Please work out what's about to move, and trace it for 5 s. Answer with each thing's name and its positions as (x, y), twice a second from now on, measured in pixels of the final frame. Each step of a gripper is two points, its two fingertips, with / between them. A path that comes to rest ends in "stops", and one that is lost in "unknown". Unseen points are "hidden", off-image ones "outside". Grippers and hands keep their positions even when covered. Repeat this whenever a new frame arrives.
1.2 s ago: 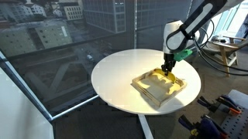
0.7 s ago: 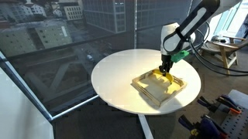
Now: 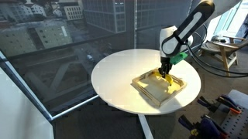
gripper: (167, 75)/(164, 77) (168, 75)/(164, 78) (169, 73)/(162, 78) (169, 73)/(162, 78) (169, 71)/(161, 76) (169, 69)/(161, 74) (171, 67)/(163, 72) (173, 66)/(166, 71) (176, 63)/(168, 68) (177, 60)/(170, 65) (179, 58)/(172, 63)

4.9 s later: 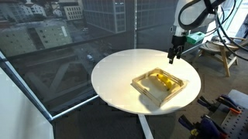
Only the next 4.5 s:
gripper: (178, 59)/(171, 63) (180, 56)/(173, 61) (183, 54)/(175, 58) (185, 52)/(178, 56) (187, 49)/(179, 53) (190, 48)/(182, 52) (194, 46)/(185, 49) (198, 44)/(189, 48) stops

